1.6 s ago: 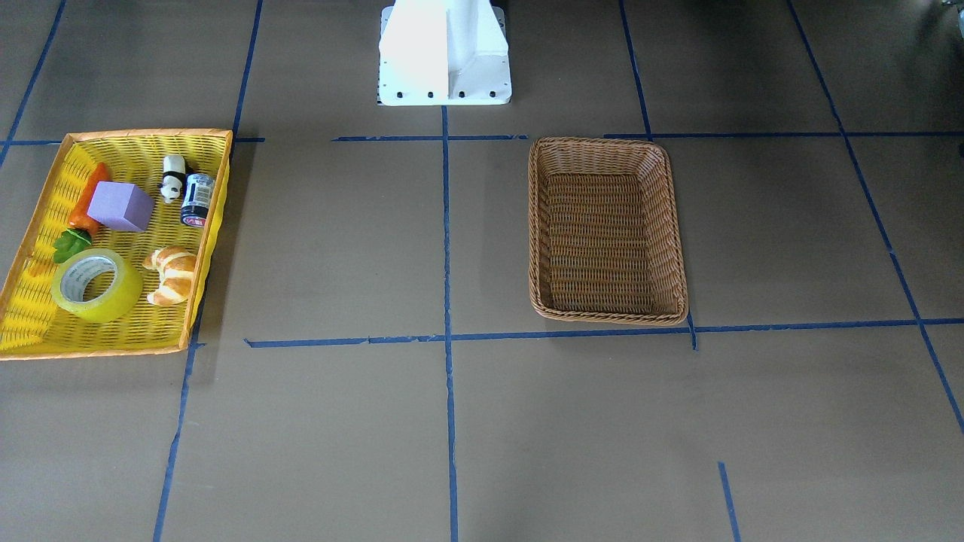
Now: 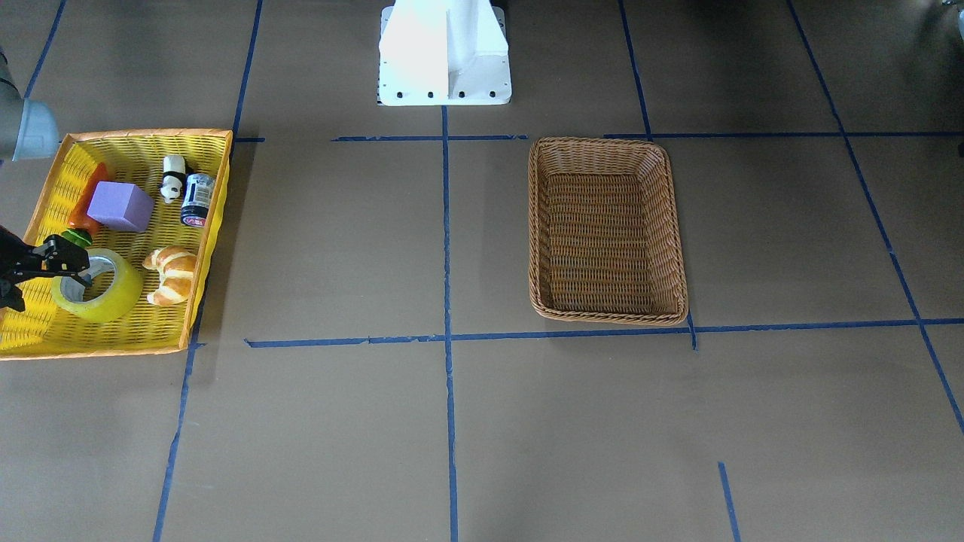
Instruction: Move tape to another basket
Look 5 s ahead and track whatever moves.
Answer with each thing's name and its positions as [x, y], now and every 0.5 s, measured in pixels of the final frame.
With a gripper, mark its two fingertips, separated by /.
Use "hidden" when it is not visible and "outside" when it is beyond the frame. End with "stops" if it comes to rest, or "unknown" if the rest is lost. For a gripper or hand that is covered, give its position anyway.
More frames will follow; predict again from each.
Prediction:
yellow tape roll: [96, 285] [99, 286] [99, 288] [99, 290] [124, 289] [152, 287] [182, 283] [247, 237] [299, 190] [325, 143] [350, 95]
robot's left gripper: outside/[962, 159] outside/[962, 159] outside/[962, 159] outside/[962, 159] outside/[962, 159] outside outside/[940, 200] [880, 233]/[829, 211] [758, 219]/[716, 196] [651, 167]/[616, 138] [582, 104]/[553, 62]
robot's right gripper: [92, 282]/[31, 304] [98, 282]/[40, 304] [92, 294]/[65, 304] [81, 299]/[68, 303] [74, 302]/[62, 306] [100, 295]/[87, 298] [164, 292]/[151, 295] [235, 248]/[223, 251] [298, 208]/[288, 213] [344, 157]/[336, 164] [368, 102]/[363, 112]

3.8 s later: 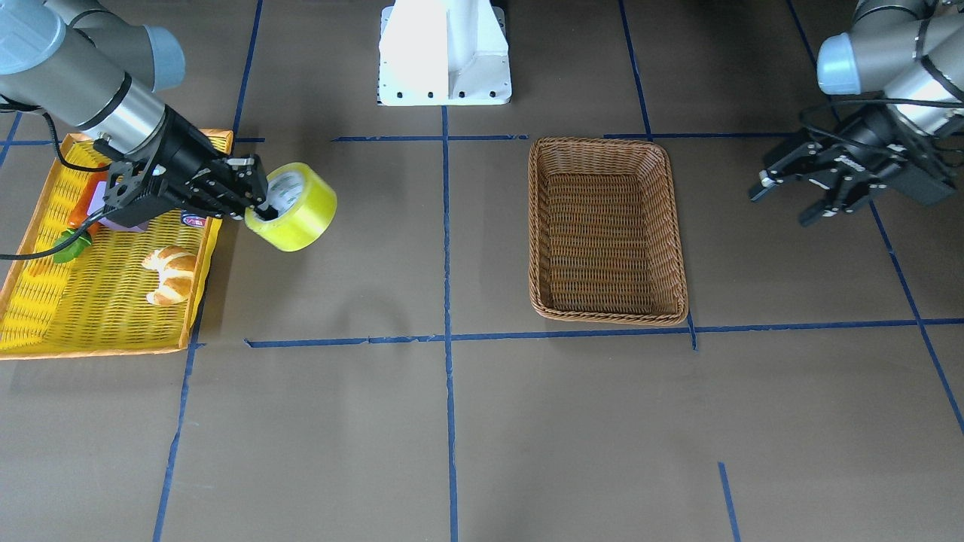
yellow tape roll: [291, 206] [316, 159] [342, 111] [367, 63] [383, 27] [396, 6] [406, 3] stops
robot's left gripper: [797, 228]/[752, 205] [679, 189]/[643, 163] [603, 123]/[571, 85] [548, 70]/[531, 19] [513, 24]/outside outside outside outside outside outside outside
robot's right gripper: [278, 222]/[267, 226] [331, 176]/[323, 182] [361, 118]/[355, 127] [375, 77]/[372, 88] [388, 41]/[387, 53] [412, 16]/[411, 29] [424, 9]/[422, 22] stops

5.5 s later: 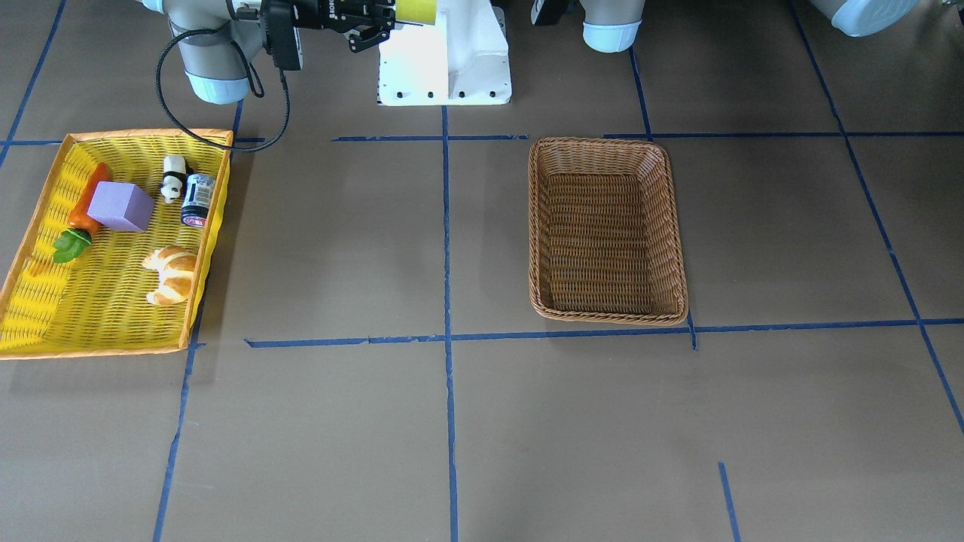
yellow tape roll: [416, 0] [419, 0] hidden hidden hidden hidden [474, 35] [525, 110] [554, 146] [580, 177] [604, 207]
robot's left gripper: outside outside outside outside outside outside [455, 31]/[452, 20] [501, 102]/[494, 95] [538, 155]/[529, 150] [574, 193]/[564, 191] [579, 209]/[569, 208]
robot's right gripper: [432, 5]/[430, 18] [434, 2]/[433, 15] outside/[436, 25] outside/[427, 33] outside/[410, 32] outside/[384, 46] [353, 72]/[324, 114] [303, 156]/[257, 181] [247, 196]/[191, 213] [150, 211]/[83, 230] [33, 202]/outside

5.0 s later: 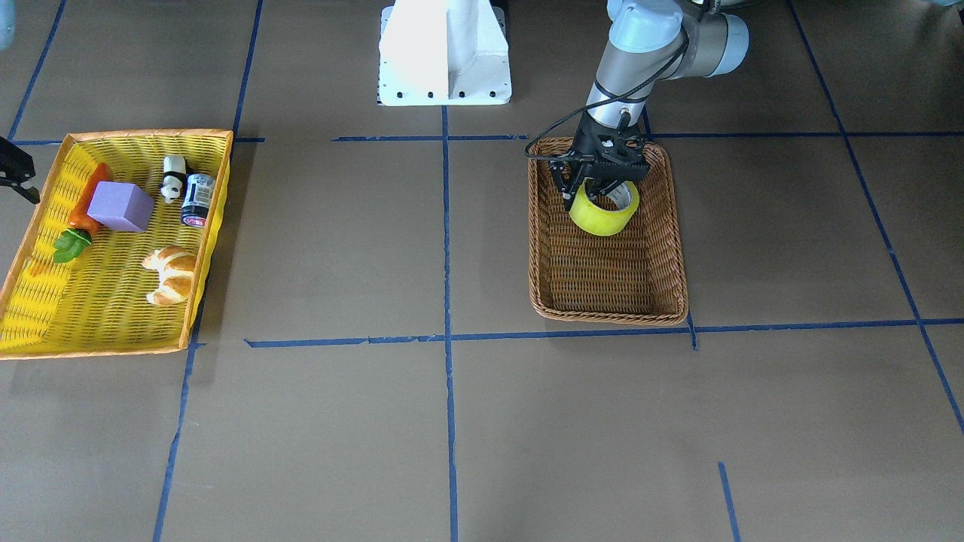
robot's left gripper: [579, 209]/[569, 208] [591, 213]/[572, 210] [645, 209]/[592, 195] [795, 214]/[738, 197] outside/[903, 172] outside/[962, 133] stops
robot's right gripper: [38, 202]/outside outside outside outside stops

